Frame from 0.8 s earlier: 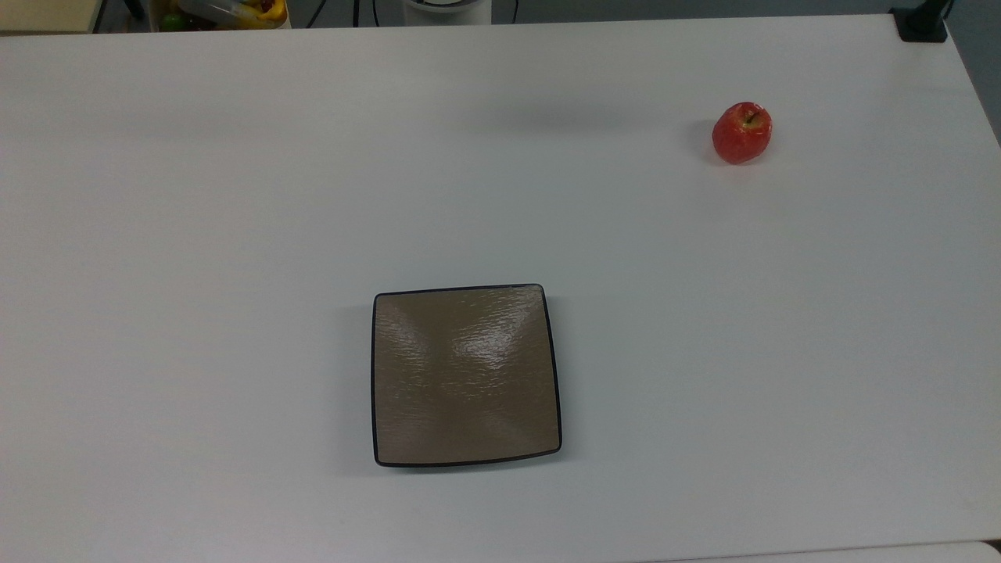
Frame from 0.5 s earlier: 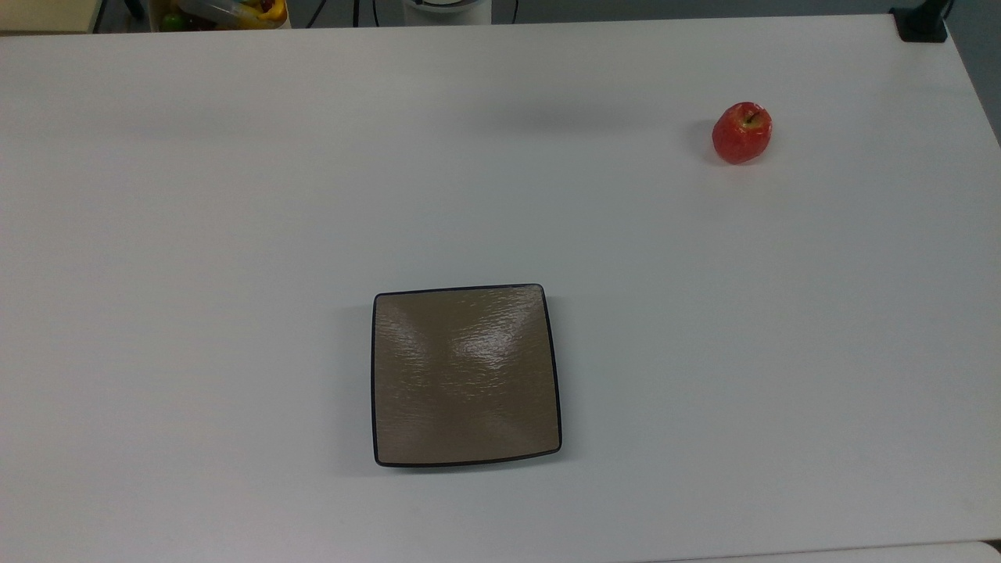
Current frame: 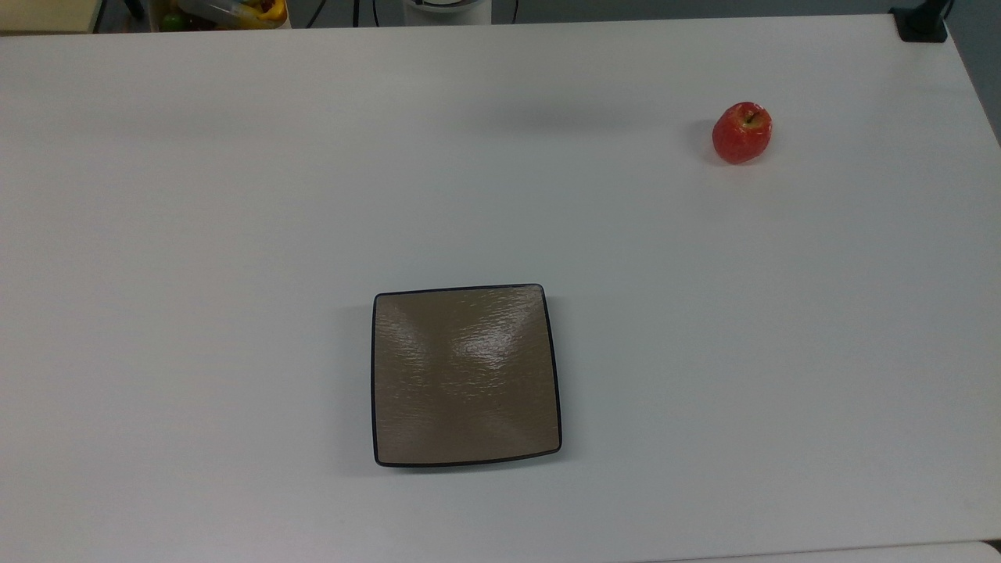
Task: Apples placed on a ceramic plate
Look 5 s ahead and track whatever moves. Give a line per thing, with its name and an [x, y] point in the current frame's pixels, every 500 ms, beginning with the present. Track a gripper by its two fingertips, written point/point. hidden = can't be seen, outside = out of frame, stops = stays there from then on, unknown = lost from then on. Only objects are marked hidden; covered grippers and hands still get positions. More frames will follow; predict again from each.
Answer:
red apple: [741, 133] [741, 133] [741, 133] [741, 133] [741, 133] [741, 133] [741, 133] [737, 134] [735, 135] [739, 127] [714, 80]
gripper: [422, 1]/outside [431, 3]/outside outside outside [719, 34]/[778, 4] [726, 98]/[780, 69] [722, 127]/[774, 100] [713, 144]/[763, 119] [716, 147]/[754, 129] [721, 144]/[759, 127] [697, 93]/[747, 80]

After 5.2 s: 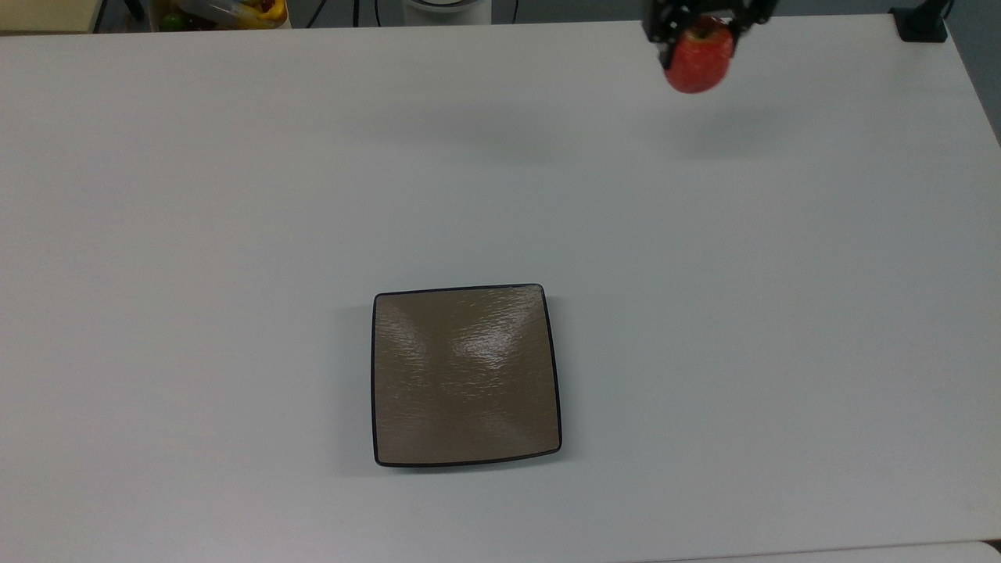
red apple: [698, 55] [606, 44] [546, 89] [511, 206] [488, 291] [477, 341] [465, 361] [468, 375] stops
gripper: [666, 65]/[722, 56] [572, 50]/[634, 41] [506, 101]/[570, 92] [469, 221]/[533, 214] [456, 312]/[515, 306] [449, 350]/[505, 344] [436, 367]/[492, 362] [428, 364]/[502, 358] [418, 292]/[502, 287] [395, 40]/[489, 45] outside

